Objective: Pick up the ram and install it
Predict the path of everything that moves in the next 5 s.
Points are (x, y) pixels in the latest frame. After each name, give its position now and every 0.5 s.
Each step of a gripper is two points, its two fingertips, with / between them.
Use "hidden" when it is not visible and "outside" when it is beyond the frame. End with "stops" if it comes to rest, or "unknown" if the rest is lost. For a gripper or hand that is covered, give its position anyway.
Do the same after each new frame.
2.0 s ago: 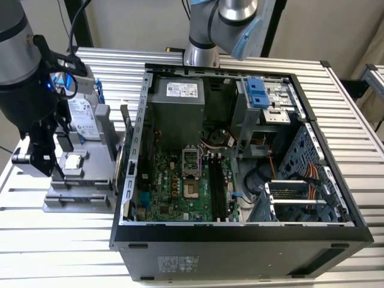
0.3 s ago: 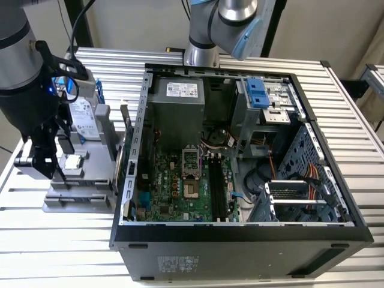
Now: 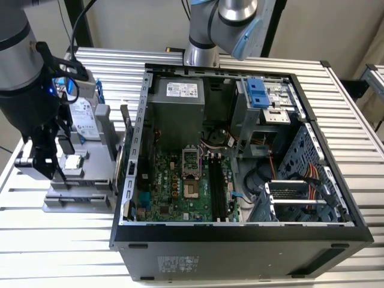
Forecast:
black two-finger gripper: (64, 181)/(70, 154) (65, 182)/(70, 155) (65, 183)/(71, 156) (66, 184)/(71, 157) (66, 185)/(72, 158) (67, 186)/(72, 159) (68, 187)/(73, 160) (68, 188)/(73, 161) (69, 189)/(74, 162) stops

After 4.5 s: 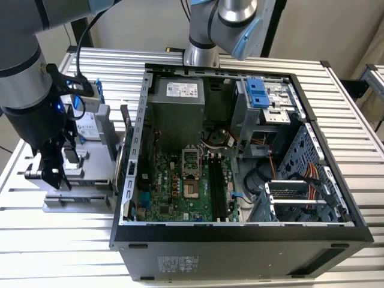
black two-finger gripper: (70, 190)/(74, 163) (70, 191)/(75, 164) (70, 192)/(75, 165) (71, 193)/(76, 166) (71, 193)/(76, 167) (72, 194)/(77, 169) (72, 196)/(77, 170) (73, 197)/(78, 171) (73, 198)/(78, 172) stops

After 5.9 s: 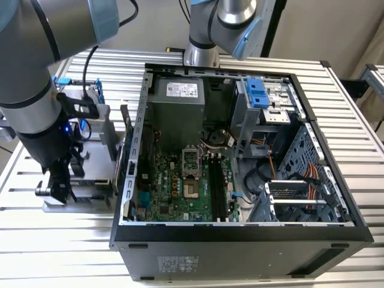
black two-finger gripper: (75, 203)/(80, 177) (75, 205)/(80, 179) (75, 208)/(80, 182) (75, 209)/(80, 183) (75, 211)/(80, 184) (76, 212)/(80, 186) (76, 213)/(81, 187) (76, 214)/(81, 188) stops

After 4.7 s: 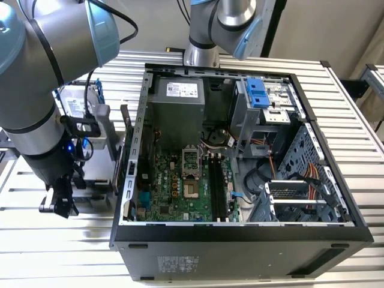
black two-finger gripper: (77, 215)/(82, 189) (75, 218)/(82, 186) (75, 218)/(82, 185) (76, 215)/(81, 188) (77, 212)/(81, 190) (79, 209)/(81, 193) (79, 207)/(81, 195) (80, 205)/(81, 196) (80, 204)/(81, 197) stops

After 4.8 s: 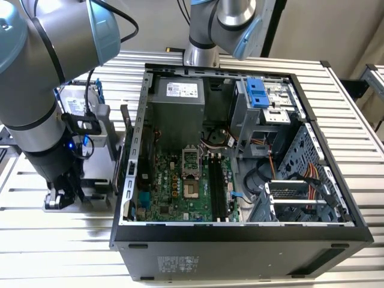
RAM stick: (76, 200) (76, 200) (76, 200) (75, 199) (75, 197) (74, 195) (73, 193) (72, 191) (71, 190) stops
black two-finger gripper: (80, 201)/(81, 198) (80, 201)/(81, 198) (80, 201)/(81, 198) (80, 200)/(80, 197) (79, 198)/(79, 195) (78, 196)/(79, 193) (77, 194)/(78, 191) (76, 193)/(77, 190) (75, 191)/(77, 188) stops

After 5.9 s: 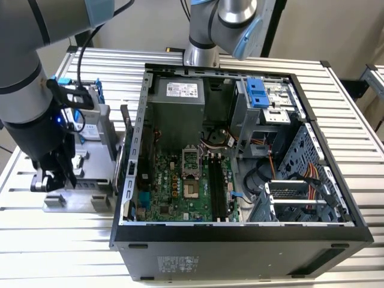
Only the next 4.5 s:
RAM stick: (68, 185) (68, 184) (67, 182) (66, 181) (65, 180) (65, 179) (64, 178) (64, 177) (63, 175) (62, 174)
black two-finger gripper: (73, 186)/(74, 183) (72, 185)/(73, 182) (72, 183)/(73, 180) (71, 182)/(72, 179) (70, 181)/(71, 178) (70, 180)/(71, 177) (69, 179)/(70, 176) (68, 178)/(70, 175) (68, 176)/(69, 173) (67, 175)/(68, 172)

